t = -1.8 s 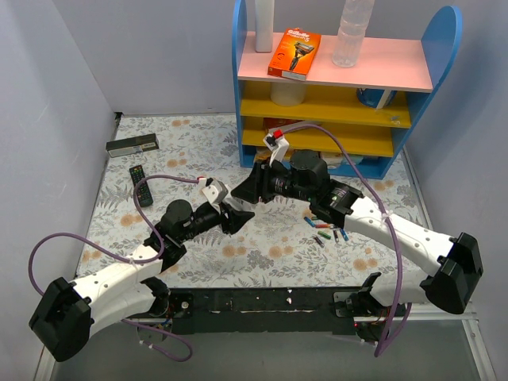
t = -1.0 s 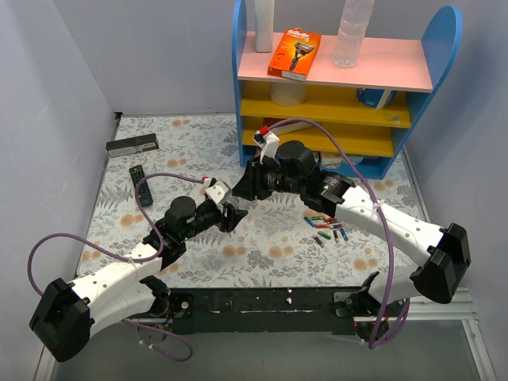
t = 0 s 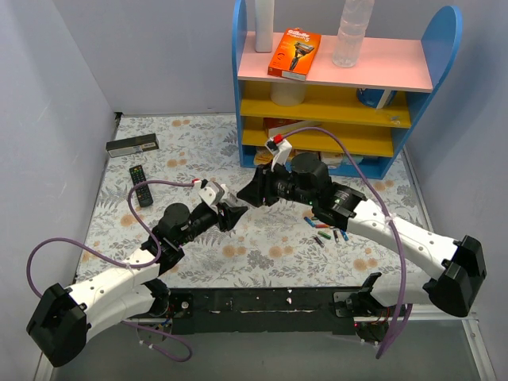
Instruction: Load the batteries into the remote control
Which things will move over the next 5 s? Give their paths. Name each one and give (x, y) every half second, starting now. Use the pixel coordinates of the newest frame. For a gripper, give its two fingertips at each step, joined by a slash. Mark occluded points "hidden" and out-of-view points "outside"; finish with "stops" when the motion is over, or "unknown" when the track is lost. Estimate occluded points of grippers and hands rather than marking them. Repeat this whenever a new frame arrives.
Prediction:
robot's left gripper: (239, 198)/(247, 206) (240, 198)/(247, 206) (239, 199)/(247, 206) (238, 197)/(246, 205) (234, 201)/(242, 208) (234, 196)/(242, 204) (240, 199)/(247, 206) (253, 217)/(258, 226) (252, 209)/(258, 216) (252, 203)/(257, 208) (254, 202)/(259, 207)
robot's right gripper: (237, 194)/(245, 190) (231, 190)/(239, 186) (228, 192)/(235, 188) (226, 190)/(234, 187) (230, 194)/(234, 192) (239, 202)/(242, 201) (244, 200)/(256, 188) (249, 216)/(252, 194) (254, 220)/(258, 199) (259, 225)/(266, 203) (250, 223)/(254, 202)

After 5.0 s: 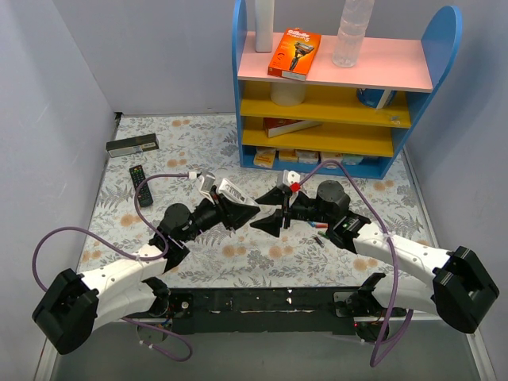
white remote control: (238, 196) (239, 196) (240, 198) (247, 208) (246, 217) (246, 221) (246, 217) (244, 219) (238, 227) (235, 214) (231, 195)
white battery cover: hidden hidden hidden (249, 209) (245, 216) (240, 220) hidden hidden (229, 233) (232, 223) (232, 204)
robot's left gripper: (254, 202)/(259, 207) (254, 201)/(259, 205) (245, 195)/(258, 203) (218, 202)/(238, 199) (213, 197)/(236, 205) (241, 192)/(247, 213) (251, 210)/(250, 222) (255, 216)/(254, 220) (255, 218)/(254, 220) (244, 201)/(248, 202) (231, 179)/(234, 177)
robot's right gripper: (250, 223)/(254, 202) (249, 215)/(253, 201) (252, 216)/(256, 202) (259, 222)/(263, 209) (263, 235)/(265, 222) (262, 230)/(262, 214) (263, 222)/(262, 206) (257, 222)/(255, 206) (258, 223)/(256, 206) (253, 205)/(270, 186) (234, 212)/(252, 202)

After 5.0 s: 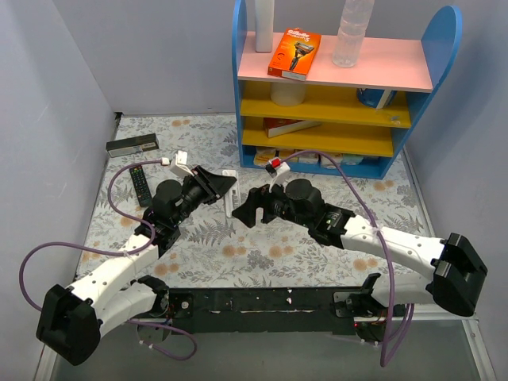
white remote control: (231, 194) (235, 195) (236, 194) (235, 195) (233, 195) (232, 196) (231, 197) (229, 199) (235, 205) (239, 204) (240, 204)
white battery cover: (232, 202) hidden hidden hidden hidden hidden hidden (235, 208) (240, 215) stops
robot's left gripper: (231, 179)/(234, 177) (236, 181)/(239, 179) (237, 181)/(244, 179) (239, 189)/(247, 187) (237, 188)/(245, 185) (235, 186)/(243, 183) (236, 185)/(240, 184) (230, 185)/(234, 183) (240, 191)/(243, 189) (244, 191)/(247, 190) (245, 191)/(248, 190)
robot's right gripper: (233, 211)/(251, 201) (225, 205)/(242, 198) (230, 204)/(241, 198) (230, 206)/(241, 198) (230, 208)/(240, 199) (229, 210)/(239, 201) (229, 212)/(238, 202) (245, 212)/(256, 186) (249, 220)/(257, 194) (247, 222)/(252, 196) (245, 219)/(250, 194)

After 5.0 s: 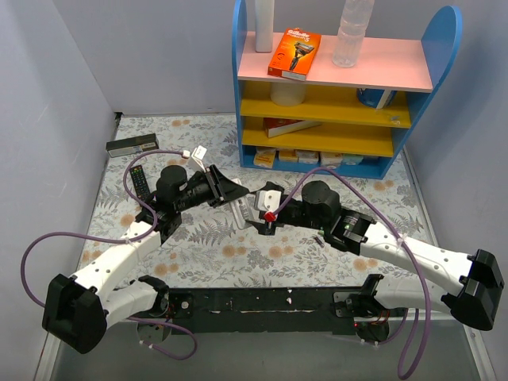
white remote control: (240, 204) (239, 205) (237, 204) (237, 199) (235, 198) (234, 207) (234, 216) (233, 224) stops
white battery cover: (244, 214) (242, 214) (240, 214) (239, 209) (237, 209) (237, 216) (237, 223) (237, 229) stops
robot's left gripper: (245, 191)/(248, 189) (245, 192)/(248, 190) (245, 193)/(247, 191) (246, 188)/(249, 186) (243, 188)/(247, 186) (241, 195)/(245, 193) (239, 206)/(243, 204) (235, 211)/(239, 209) stops
robot's right gripper: (245, 220)/(250, 194) (245, 222)/(248, 196) (243, 220)/(245, 196) (244, 212)/(247, 192) (243, 212)/(245, 195) (246, 219)/(247, 208) (249, 225)/(251, 217) (250, 230)/(254, 218) (238, 231)/(244, 223) (241, 231)/(244, 228) (247, 228)/(251, 224)

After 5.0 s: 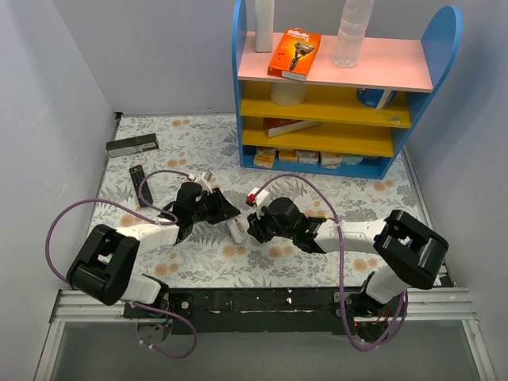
white remote control: (234, 225) (233, 226) (233, 225) (233, 226) (232, 225) (229, 226) (226, 227) (225, 230) (224, 232) (223, 238) (224, 237)
white battery cover: (239, 230) (238, 231) (237, 230) (238, 230) (240, 228) (248, 227) stops
robot's left gripper: (235, 213)/(239, 211) (235, 214)/(239, 212) (236, 213)/(240, 211) (236, 215)/(240, 213) (233, 214)/(238, 212) (227, 213)/(232, 211) (221, 212)/(226, 210) (228, 218)/(232, 217) (226, 218)/(229, 218) (226, 224)/(230, 225) (227, 224)/(231, 224)
robot's right gripper: (247, 230)/(253, 224) (245, 236)/(252, 225) (243, 237)/(249, 226) (243, 236)/(249, 226) (246, 231)/(252, 223) (253, 233)/(259, 224) (264, 234)/(273, 223) (291, 222)/(306, 216) (317, 230)/(327, 229) (331, 229)/(335, 229) (327, 232)/(332, 232)

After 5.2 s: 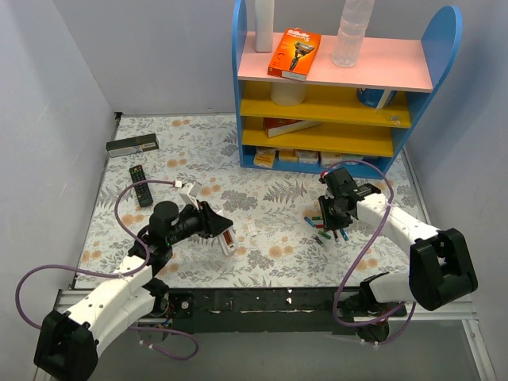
white remote control: (225, 234) (226, 232) (226, 231) (226, 230) (230, 227) (238, 213) (241, 207) (241, 207) stops
blue battery: (310, 221) (310, 221) (310, 221) (309, 222) (302, 216) (267, 206) hidden hidden hidden (244, 216) (243, 216)
robot's left gripper: (228, 220)/(232, 221) (228, 218)/(232, 219) (228, 216)/(232, 217) (228, 216)/(232, 217) (233, 215)/(237, 216) (242, 199)/(245, 200) (243, 193)/(246, 192) (244, 196)/(247, 195) (242, 196)/(245, 195) stops
robot's right gripper: (325, 229)/(331, 228) (317, 219)/(324, 218) (304, 215)/(310, 213) (305, 220)/(308, 218) (300, 212)/(300, 212) (262, 192)/(262, 192) (241, 201)/(241, 201) (242, 203)/(242, 203) (242, 206)/(242, 206) stops

